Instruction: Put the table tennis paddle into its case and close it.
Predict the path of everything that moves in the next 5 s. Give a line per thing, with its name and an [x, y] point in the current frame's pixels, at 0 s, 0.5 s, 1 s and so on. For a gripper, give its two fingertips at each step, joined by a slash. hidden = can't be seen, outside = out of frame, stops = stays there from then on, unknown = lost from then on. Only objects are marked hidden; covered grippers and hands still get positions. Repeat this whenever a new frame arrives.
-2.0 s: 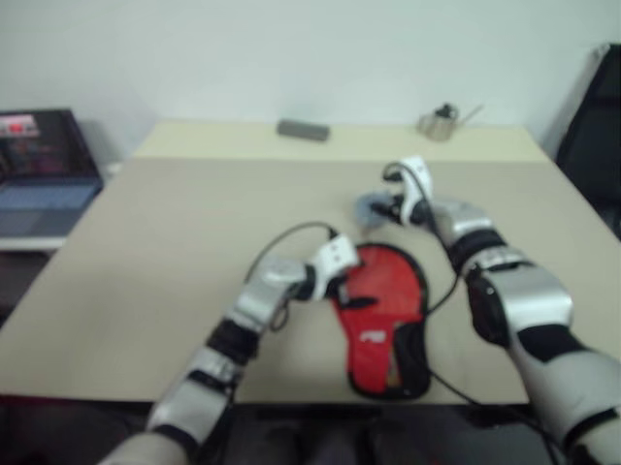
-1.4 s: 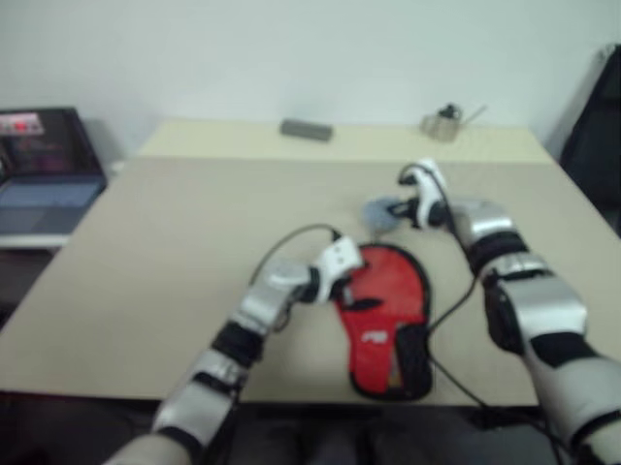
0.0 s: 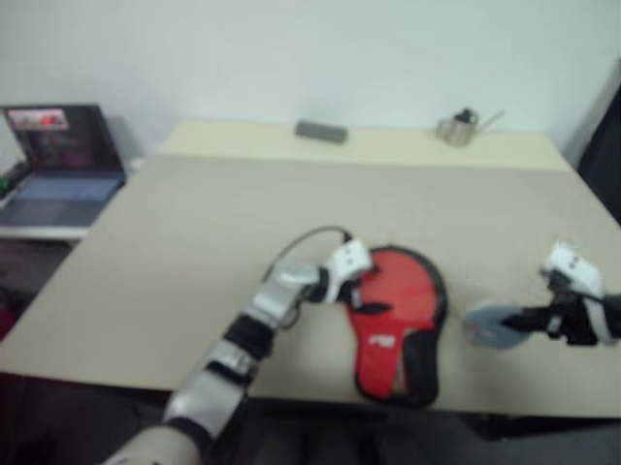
red and black paddle case: [396, 323] [400, 346] [401, 351] [401, 351] [397, 351] [393, 350] [391, 350] [382, 346] [382, 346] [380, 345] [373, 344]
blue and white plush zipper charm: [497, 325] [497, 387] [492, 395] [487, 386] [489, 422] [448, 435] [436, 437] [442, 438] [442, 437] stops
left gripper: [393, 307]/[380, 268] [397, 310]/[385, 272] [398, 311]/[386, 272] [390, 318]/[380, 275] [383, 302]/[377, 260] [353, 312]/[357, 265] [349, 314]/[353, 267] [345, 311]/[349, 265] [338, 320]/[347, 273] [324, 325]/[336, 277] [284, 331]/[294, 284]
right gripper: [500, 323]/[506, 314] [501, 392]/[507, 376] [497, 398]/[503, 381] [492, 387]/[499, 370] [497, 394]/[491, 345] [478, 334]/[486, 294] [461, 347]/[463, 301] [434, 314]/[435, 272] [457, 328]/[455, 284] [453, 331]/[450, 287] [429, 315]/[428, 272]

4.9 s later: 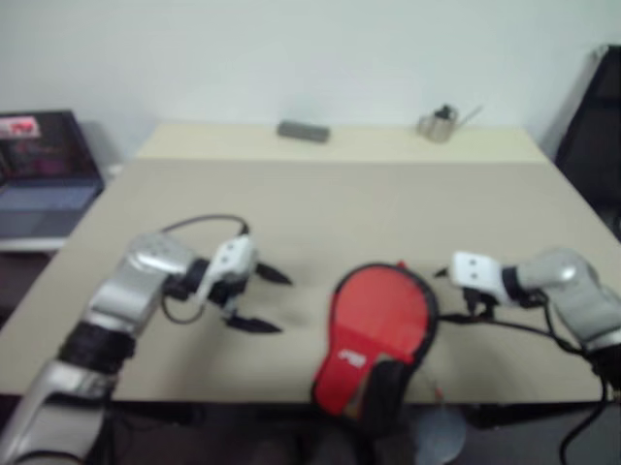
red and black paddle case: [376, 344] [359, 345] [346, 351] [343, 353] [343, 352] [343, 351] [344, 347] [351, 330] [357, 313] [366, 308] [366, 308]
blue and white plush zipper charm: [439, 435] [436, 433] [435, 424] [435, 423] [435, 421] [434, 418] [435, 414] [430, 398] [426, 382] [435, 376] [446, 374]
left gripper: [283, 330]/[293, 284] [288, 335]/[298, 286] [292, 335]/[301, 285] [289, 327]/[297, 280] [289, 323]/[296, 277] [290, 320]/[297, 274] [291, 318]/[297, 272] [294, 316]/[299, 271] [297, 315]/[301, 269] [313, 301]/[316, 257] [347, 290]/[354, 250]
right gripper: [435, 318]/[433, 275] [408, 302]/[407, 261] [393, 290]/[393, 251] [394, 280]/[403, 254] [385, 278]/[394, 260] [373, 277]/[379, 267] [362, 276]/[366, 271] [366, 267]/[369, 262] [369, 258]/[373, 253] [402, 229]/[418, 216] [436, 281]/[448, 255]

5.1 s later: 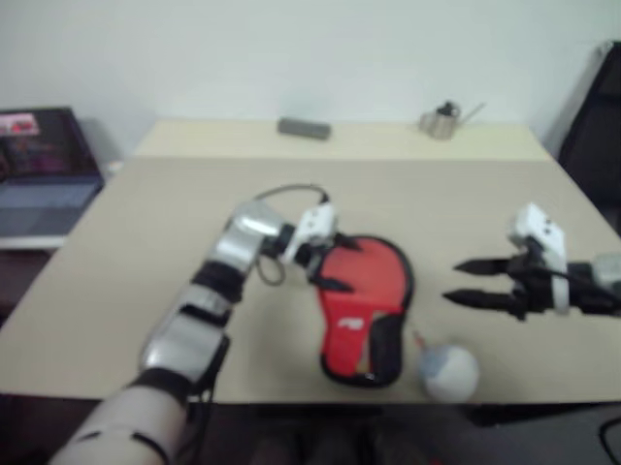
red and black paddle case: [366, 308] [368, 308] [368, 308] [368, 308] [368, 309] [369, 311] [371, 314] [372, 316] [372, 316] [373, 318] [375, 319]
blue and white plush zipper charm: [448, 373] [450, 373] [451, 372] [451, 371] [449, 372] [446, 381] [442, 390] [437, 395] [431, 387] [432, 389] [434, 406]
left gripper: [354, 289]/[363, 249] [365, 304]/[376, 266] [360, 308]/[371, 269] [354, 311]/[366, 272] [351, 314]/[363, 275] [352, 317]/[364, 278] [353, 320]/[364, 281] [356, 321]/[367, 282] [369, 317]/[381, 278] [375, 317]/[386, 278] [378, 317]/[389, 279]
right gripper: [441, 295]/[452, 267] [453, 343]/[464, 300] [452, 360]/[455, 316] [451, 377]/[446, 331] [448, 387]/[439, 346] [444, 395]/[440, 359] [439, 402]/[442, 373] [433, 405]/[439, 380] [429, 398]/[435, 373] [431, 399]/[437, 374] [431, 419]/[437, 389]

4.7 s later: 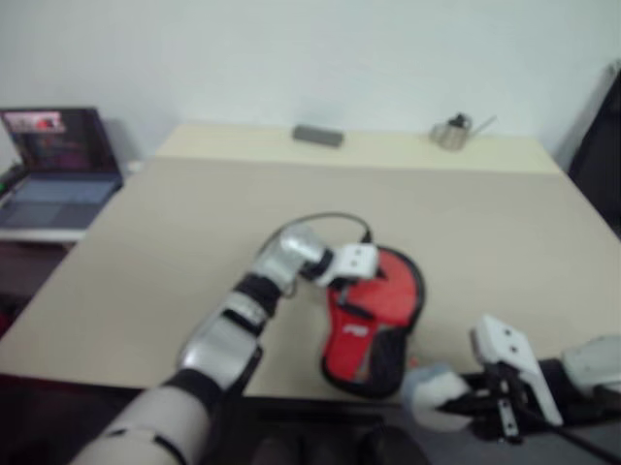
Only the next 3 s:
blue and white plush zipper charm: [437, 397] [431, 411] [426, 425] [429, 422] [420, 429] [412, 436] [405, 441]
left gripper: [376, 317]/[387, 278] [379, 318]/[391, 279] [383, 319]/[394, 281] [386, 320]/[397, 282] [364, 306]/[366, 267] [343, 292]/[334, 251] [325, 281]/[310, 239]
right gripper: [434, 408]/[440, 382] [430, 427]/[436, 394] [426, 445]/[433, 407] [429, 450]/[435, 395] [448, 382]/[458, 337] [468, 315]/[481, 279] [483, 262]/[500, 232]

